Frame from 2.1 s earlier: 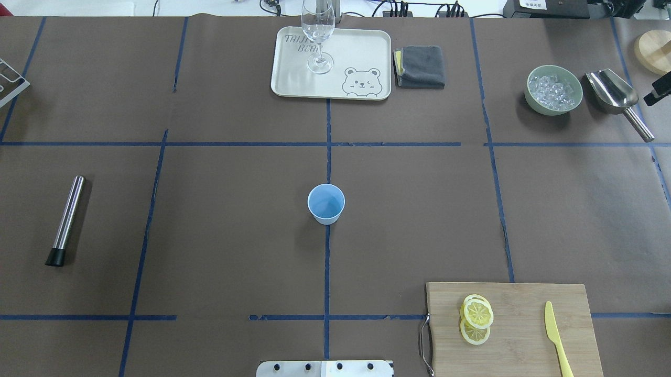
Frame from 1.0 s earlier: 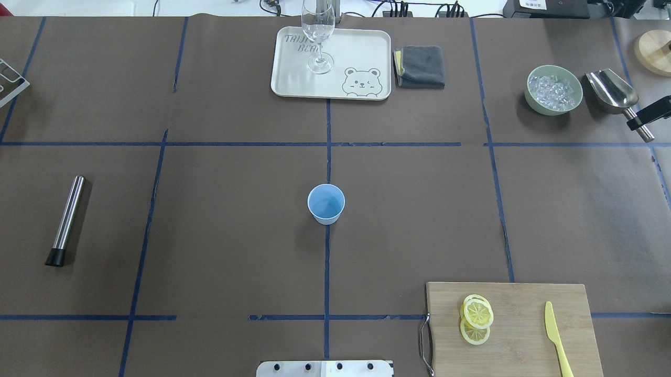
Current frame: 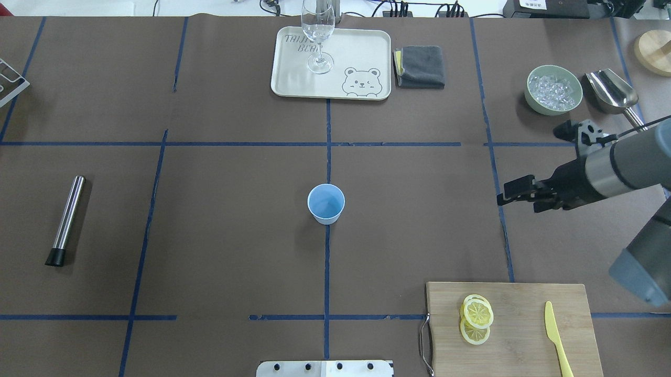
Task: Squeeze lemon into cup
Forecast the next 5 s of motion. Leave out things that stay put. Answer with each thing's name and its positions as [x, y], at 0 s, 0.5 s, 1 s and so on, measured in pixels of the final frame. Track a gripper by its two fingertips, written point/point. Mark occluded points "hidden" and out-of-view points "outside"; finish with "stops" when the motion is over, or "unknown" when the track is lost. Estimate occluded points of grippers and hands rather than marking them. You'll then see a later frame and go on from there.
robot's right gripper: [500, 200]/[534, 207] [461, 263]/[501, 274] [467, 311]/[510, 317] [468, 317]/[511, 323] [466, 317]/[508, 323] [462, 316]/[504, 321] [461, 310]/[502, 316] [457, 307]/[497, 313] [461, 305]/[489, 310] [467, 299]/[490, 303] [472, 294]/[488, 297]

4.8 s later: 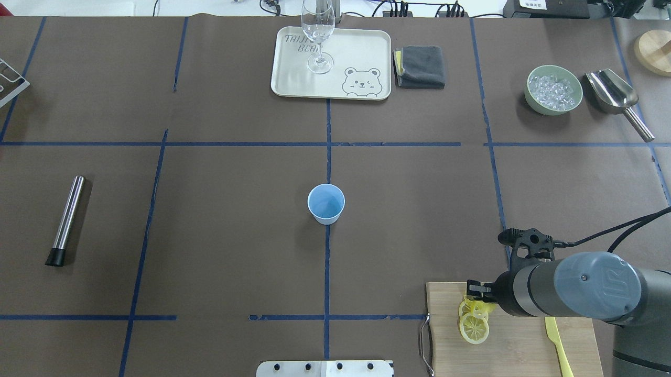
lemon slice: [481, 306] [485, 303] [455, 271] [421, 235] [386, 203] [347, 196] [332, 202] [330, 206] stops
robot's left gripper: outside outside outside outside outside outside outside outside outside outside/[9, 170] [46, 174]/[82, 179]
robot's right gripper: [472, 295]/[488, 298] [474, 294]/[491, 297] [464, 279]/[483, 283] [429, 236]/[447, 242] [375, 189]/[394, 197] [337, 182]/[354, 191] [323, 195]/[342, 203] [322, 196]/[342, 205] [314, 189]/[349, 205] [358, 166]/[398, 184] [407, 163]/[448, 177]

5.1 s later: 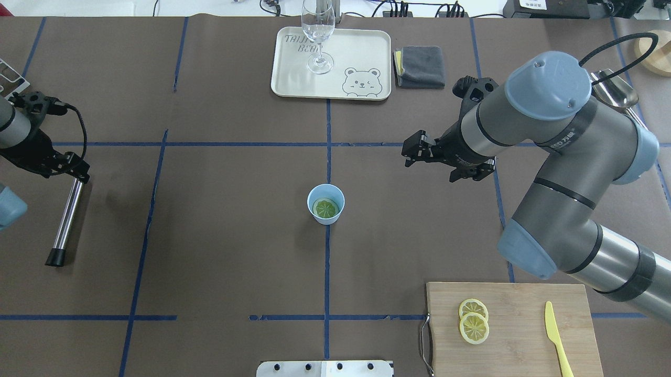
steel muddler with black tip: [66, 221] [66, 221] [66, 219] [65, 217] [97, 195] [164, 167] [225, 141] [268, 127] [287, 132] [306, 137] [315, 153]
robot's left gripper: [51, 176]/[87, 182] [60, 182]/[91, 187] [72, 187]/[84, 189] [78, 182]/[89, 184] [108, 155]/[119, 158] [189, 120]/[200, 126] [237, 85]/[250, 90] [273, 80]/[286, 84] [308, 91]/[322, 95] [300, 96]/[315, 100] [305, 125]/[320, 129]
robot's right gripper: [408, 163]/[449, 177] [409, 165]/[449, 178] [408, 165]/[448, 179] [406, 164]/[446, 178] [408, 158]/[449, 173] [433, 139]/[473, 156] [463, 125]/[504, 140] [481, 118]/[521, 131] [495, 119]/[535, 130] stops

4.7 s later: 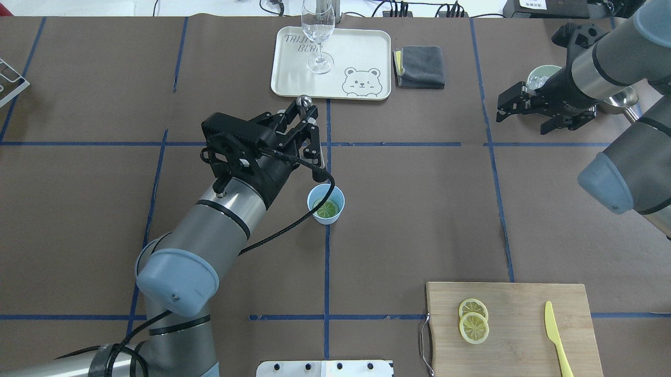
steel muddler with black tip: [312, 138] [317, 161] [320, 179] [320, 188] [324, 181] [291, 162] [251, 141] [212, 120] [126, 150] [77, 192] [66, 208]
robot's left gripper: [300, 105]/[315, 109] [307, 132]/[321, 137] [308, 153]/[322, 157] [309, 162]/[322, 166] [314, 155]/[328, 159] [309, 103]/[325, 107] [278, 70]/[292, 75] [217, 68]/[228, 73] [123, 108]/[136, 108] [68, 161]/[80, 161] [73, 172]/[85, 173]
robot's right gripper: [499, 119]/[539, 130] [499, 119]/[539, 130] [499, 119]/[540, 131] [499, 120]/[539, 131] [499, 120]/[539, 131] [499, 120]/[539, 131] [500, 120]/[541, 132] [501, 121]/[541, 132] [503, 121]/[543, 132] [516, 120]/[556, 131] [518, 121]/[559, 132]

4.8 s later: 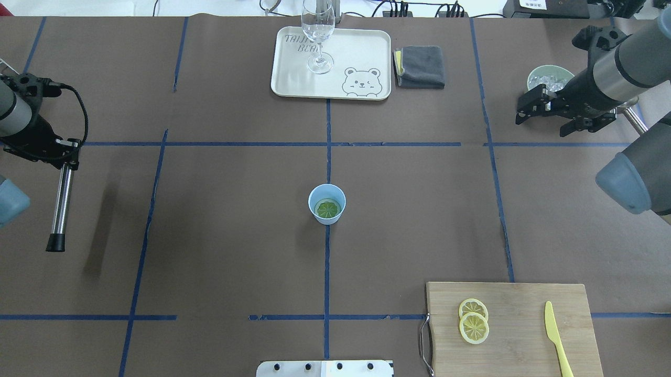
steel muddler with black tip: [62, 205] [72, 213] [83, 221] stops
robot's left gripper: [66, 168]/[78, 168] [87, 179]/[99, 180] [91, 186]/[103, 187] [93, 190]/[105, 191] [87, 179]/[114, 183] outside/[22, 132] outside outside outside stops
robot's right gripper: [518, 121]/[559, 132] [518, 121]/[559, 132] [518, 122]/[559, 133] [517, 122]/[558, 133] [524, 119]/[565, 130] [589, 112]/[630, 121] outside outside outside stops

